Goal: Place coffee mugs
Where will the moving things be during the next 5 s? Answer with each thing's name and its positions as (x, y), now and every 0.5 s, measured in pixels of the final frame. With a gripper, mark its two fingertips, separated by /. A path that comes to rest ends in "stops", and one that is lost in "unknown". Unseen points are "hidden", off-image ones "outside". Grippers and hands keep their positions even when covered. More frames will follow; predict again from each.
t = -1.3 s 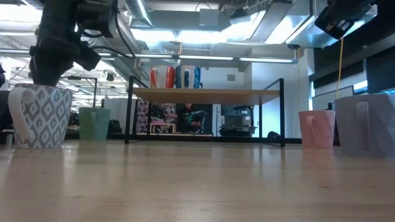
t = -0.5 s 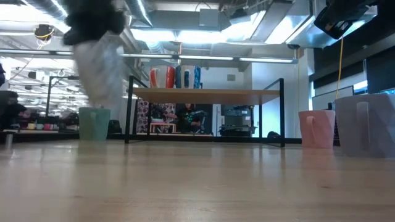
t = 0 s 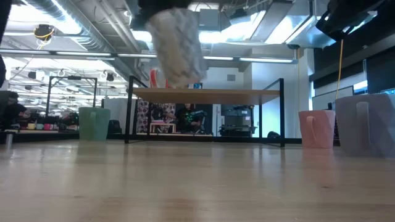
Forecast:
white mug with grey diamond pattern: (177, 47) (190, 73) (204, 99) (215, 119) (215, 119) (215, 119) (215, 119) (215, 119) (213, 109) (211, 63) (218, 44)
robot's left gripper: (165, 45)/(166, 44) (195, 87)/(195, 87) (199, 104)/(200, 103) (199, 82)/(205, 78) outside outside (75, 25)/(70, 19) (75, 28)/(70, 23) (78, 28)/(73, 23) (78, 28)/(73, 23) (80, 30)/(76, 26)
robot's right gripper: (327, 29)/(326, 29) (333, 38)/(332, 39) (334, 39)/(333, 40) (324, 33)/(321, 42) (259, 6)/(261, 28) (224, 66)/(236, 77) (219, 95)/(234, 102) (220, 103)/(231, 107) (225, 107)/(226, 107) (220, 46)/(220, 46) (228, 40)/(228, 40)

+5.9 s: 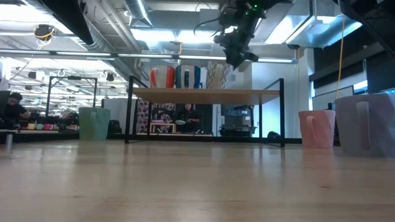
robot's left gripper: (91, 43)/(89, 41) (92, 44)/(90, 41) (92, 43)/(90, 41) (92, 43)/(90, 41) (92, 44)/(90, 41) (92, 43)/(90, 40) (92, 43)/(90, 40) (93, 43)/(91, 40) (93, 43)/(91, 40) (98, 39)/(96, 36) outside
robot's right gripper: (227, 73)/(227, 73) (223, 74)/(223, 74) (219, 72)/(222, 74) (217, 71)/(220, 73) (213, 68)/(215, 70) (226, 39)/(229, 41) (227, 73)/(228, 74) (224, 71)/(224, 71) (225, 72)/(225, 72) (226, 23)/(226, 23) outside

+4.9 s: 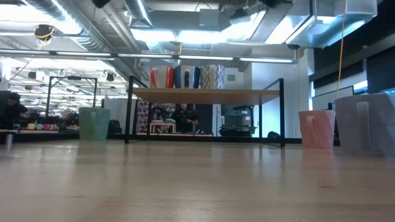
white mug with red floral pattern: hidden hidden hidden hidden hidden hidden (35, 50) (171, 68) (196, 105) (197, 112) (198, 113)
robot's left gripper: outside outside outside outside outside outside (44, 35)/(43, 33) (177, 60)/(176, 60) (190, 91)/(191, 91) (193, 93)/(194, 91) (175, 15)/(175, 6)
robot's right gripper: outside outside outside outside outside outside outside outside/(371, 0) outside/(380, 29) outside/(380, 30) (317, 34)/(297, 56)

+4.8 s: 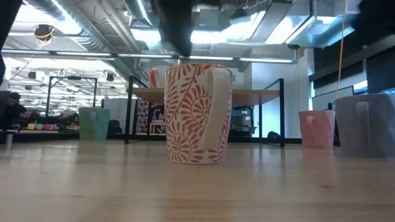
white mug with red floral pattern: (198, 113) (198, 113) (198, 113) (197, 113) (206, 113) (207, 112) (215, 96) (230, 56) (235, 63) (241, 70) (242, 75)
robot's left gripper: (186, 60)/(187, 54) (117, 2)/outside (151, 71)/(151, 64) (162, 92)/(163, 88) (172, 86)/(173, 80) (171, 87)/(172, 81) (160, 68)/(159, 60) outside outside (152, 10)/(154, 4) (153, 18)/(155, 13)
robot's right gripper: outside/(348, 32) (262, 68)/(253, 84) (236, 98)/(231, 108) (223, 88)/(218, 99) (197, 104)/(199, 112) (196, 105)/(196, 107) (201, 76)/(201, 76) (217, 11)/(217, 11) (233, 14)/(233, 14) (240, 44)/(240, 44) (233, 68)/(233, 68)

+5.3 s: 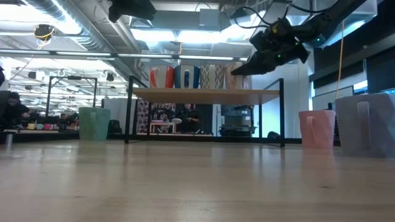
lavender faceted mug: (368, 125) (368, 125) (368, 125) (368, 125) (368, 125) (368, 125) (368, 125) (368, 125) (353, 121) (302, 104) (247, 92)
robot's left gripper: (153, 18)/(155, 13) (153, 18)/(155, 13) (153, 18)/(155, 13) (153, 18)/(155, 13) (155, 23)/(157, 18) (147, 14)/(147, 8) (95, 1)/outside (91, 11)/(85, 4) (94, 13)/(89, 7) stops
robot's right gripper: (232, 72)/(232, 72) (233, 74)/(232, 75) (240, 74)/(239, 75) (261, 60)/(261, 63) (279, 40)/(276, 48) (334, 47)/(337, 59) (337, 88)/(347, 93) (341, 113)/(351, 114) (349, 116)/(350, 116) (280, 72)/(280, 72) (239, 76)/(239, 76)

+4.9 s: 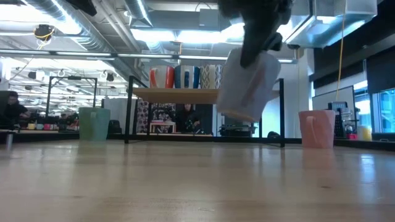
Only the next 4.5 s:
lavender faceted mug: (248, 86) (246, 114) (246, 120) stops
robot's left gripper: (93, 13)/(88, 7) (91, 11)/(85, 5) (87, 10)/(80, 4) (82, 7)/(76, 1) outside outside (155, 1)/outside outside outside outside
robot's right gripper: (242, 68)/(242, 69) (241, 98)/(241, 98) (237, 98)/(239, 102) (237, 42)/(238, 54) (239, 2)/(239, 17) (284, 20)/(280, 34) (326, 71)/(315, 85) (278, 96)/(271, 104) (252, 107)/(249, 114) (248, 109)/(248, 109)

